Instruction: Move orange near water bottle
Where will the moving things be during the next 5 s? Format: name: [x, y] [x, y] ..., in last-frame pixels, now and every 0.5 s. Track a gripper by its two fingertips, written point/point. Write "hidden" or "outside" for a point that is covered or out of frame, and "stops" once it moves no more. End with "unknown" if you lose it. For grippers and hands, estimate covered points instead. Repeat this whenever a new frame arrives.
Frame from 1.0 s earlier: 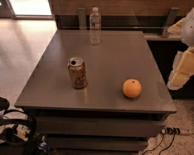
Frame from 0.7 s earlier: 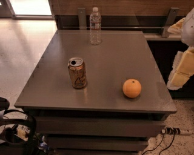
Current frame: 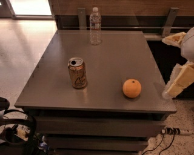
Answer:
robot gripper: [162, 40]/[165, 97] [156, 49]/[158, 101] [148, 58]/[151, 102] [145, 60]/[147, 103] [142, 62]/[143, 105] [140, 64]/[139, 107] [137, 68]/[135, 108] [133, 72]/[130, 105] [128, 79]/[126, 95] [127, 78]/[125, 95] [126, 77]/[124, 94]

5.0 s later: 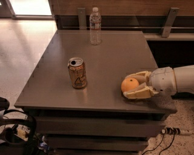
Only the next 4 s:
orange: [130, 87] [133, 68] [136, 54] [131, 44] [124, 40] [115, 40] [111, 41] [110, 41] [109, 42]
robot gripper: [126, 77]/[124, 94] [130, 62]/[127, 74] [132, 50]/[129, 59] [127, 40]/[124, 48] [120, 36]/[117, 43] [111, 36]/[108, 43] [108, 37]/[104, 44] [107, 38]/[103, 45] [106, 38]/[102, 45]

